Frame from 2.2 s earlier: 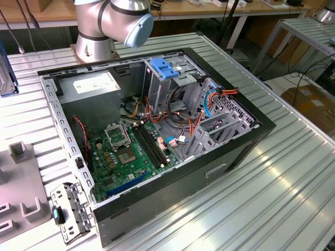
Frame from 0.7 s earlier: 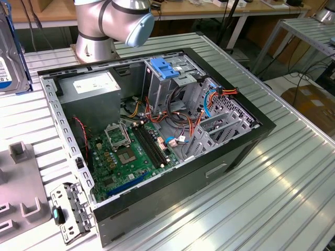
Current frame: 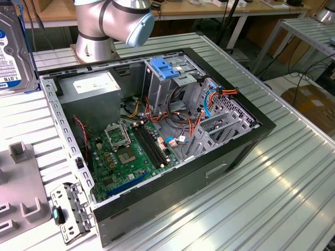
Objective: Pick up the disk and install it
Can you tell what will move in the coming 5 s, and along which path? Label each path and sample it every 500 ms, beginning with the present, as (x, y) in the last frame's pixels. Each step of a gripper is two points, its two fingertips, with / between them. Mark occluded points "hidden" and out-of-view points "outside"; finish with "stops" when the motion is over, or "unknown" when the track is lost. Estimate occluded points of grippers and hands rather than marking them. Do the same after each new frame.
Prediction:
hard disk in blue caddy: (12, 51) (14, 51) (17, 50) (20, 50) (23, 49) (29, 49) (34, 48) (41, 47) (50, 46) (55, 45) (57, 45)
gripper: outside outside outside outside outside outside outside/(0, 38) (10, 27)/(13, 36) (20, 26)/(24, 35) (27, 25)/(31, 35) (29, 25)/(33, 34)

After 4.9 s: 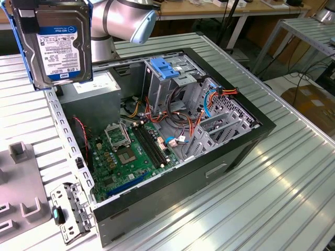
hard disk in blue caddy: (57, 45) (58, 45) (58, 45) (60, 45) (64, 45) (68, 45) (72, 45) (77, 44) (84, 44) (91, 44) (97, 44)
gripper: (29, 25)/(33, 34) (30, 25)/(33, 34) (30, 25)/(33, 34) (30, 25)/(34, 34) (34, 25)/(38, 34) (40, 27)/(44, 35) (45, 28)/(49, 37) (53, 27)/(58, 36) (61, 26)/(65, 35) (69, 26)/(73, 34) (77, 25)/(82, 34)

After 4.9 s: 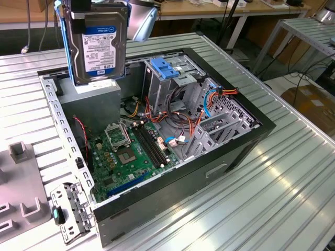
hard disk in blue caddy: (96, 43) (101, 45) (106, 46) (106, 46) (107, 46) (107, 47) (107, 47) (107, 48) (109, 50) (111, 53) (114, 56)
gripper: (75, 25)/(80, 34) (82, 26)/(87, 34) (85, 29)/(90, 37) (85, 29)/(90, 38) (85, 29)/(90, 38) (85, 30)/(90, 38) (85, 30)/(90, 38) (86, 31)/(91, 39) (87, 32)/(92, 41) (89, 36)/(95, 45) (92, 40)/(98, 49)

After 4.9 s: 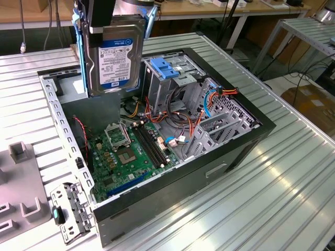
hard disk in blue caddy: (113, 55) (116, 56) (118, 57) (120, 58) (122, 59) (123, 60) (125, 61) (128, 64) (134, 64) (148, 62) (155, 61)
gripper: (92, 39)/(97, 48) (94, 42)/(100, 52) (98, 42)/(104, 52) (101, 42)/(107, 51) (101, 42)/(107, 51) (101, 42)/(107, 51) (102, 43)/(108, 53) (106, 47)/(112, 57) (115, 47)/(121, 56) (128, 45)/(135, 54) (139, 44)/(146, 53)

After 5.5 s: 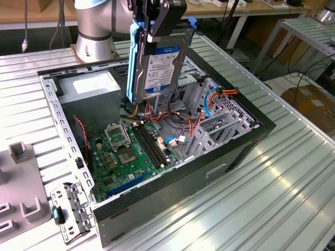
hard disk in blue caddy: (160, 61) (163, 64) (166, 67) (170, 70) (174, 73) (181, 79) (188, 84) (192, 86) (195, 86) (198, 85) (204, 83)
gripper: (142, 45)/(149, 54) (145, 47)/(152, 56) (148, 50)/(155, 60) (152, 54)/(159, 63) (156, 57)/(164, 67) (164, 63)/(172, 74) (172, 68)/(181, 79) (177, 70)/(186, 81) (178, 70)/(187, 81) (182, 69)/(192, 80) (188, 68)/(197, 78)

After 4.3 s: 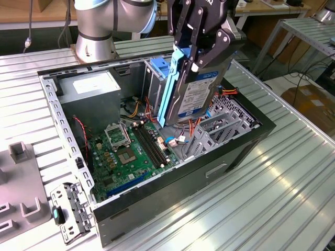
hard disk in blue caddy: (196, 85) (201, 84) (207, 83) (213, 81) (215, 80) (216, 80) (218, 80) (221, 80) (224, 81) (228, 82) (231, 83)
gripper: (180, 70)/(190, 80) (186, 68)/(195, 79) (192, 67)/(201, 77) (199, 66)/(208, 76) (201, 65)/(211, 75) (201, 65)/(211, 75) (203, 65)/(212, 75) (208, 64)/(218, 73) (214, 64)/(223, 73) (220, 69)/(229, 78) (220, 69)/(230, 78)

